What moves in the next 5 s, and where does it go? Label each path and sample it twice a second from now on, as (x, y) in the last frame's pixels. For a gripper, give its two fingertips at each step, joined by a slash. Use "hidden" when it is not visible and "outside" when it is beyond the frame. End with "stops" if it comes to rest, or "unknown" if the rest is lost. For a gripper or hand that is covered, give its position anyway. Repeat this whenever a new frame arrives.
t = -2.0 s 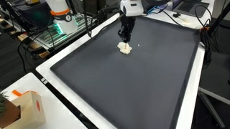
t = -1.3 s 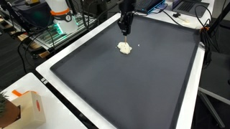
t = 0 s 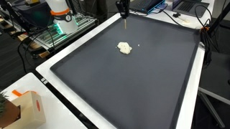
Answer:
thin wooden stick: (125, 23) (127, 22) (129, 23) (130, 24) (130, 24) (132, 25) (135, 28) (136, 30) (136, 32) stops
gripper: (124, 19)/(125, 18) (124, 18)/(125, 17) (130, 20)/(131, 18) (129, 23)/(129, 22) (129, 24)/(130, 22) (131, 25)/(131, 23) (134, 27)/(134, 25) (133, 31)/(134, 29) (134, 33)/(134, 32) stops

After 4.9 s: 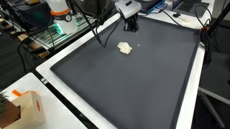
thin wooden stick: (137, 33) (136, 31) (135, 29) (130, 29) (126, 28) (125, 29) (123, 32) (121, 37) (119, 42) (118, 45) (117, 48)
gripper: (134, 33)/(135, 31) (134, 30)/(135, 28) (133, 27)/(134, 25) (129, 26)/(130, 24) (124, 24)/(125, 23) (124, 24)/(125, 23) (122, 28)/(123, 28) (120, 33)/(122, 33) (120, 37)/(121, 37) (118, 41)/(119, 41) (117, 44)/(119, 44)

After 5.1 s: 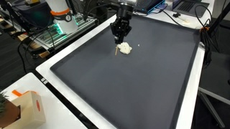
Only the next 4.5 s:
thin wooden stick: (117, 48) (116, 51) (116, 53) (117, 52) (119, 50) (121, 45) (121, 38) (125, 32) (124, 29) (124, 27)
gripper: (117, 44)/(119, 44) (116, 47)/(118, 47) (116, 48)/(118, 48) (118, 48)/(119, 48) (119, 47)/(121, 46) (122, 41)/(123, 41) (122, 34)/(123, 34) (125, 28)/(125, 27) (124, 24)/(124, 23) (123, 23)/(124, 22)

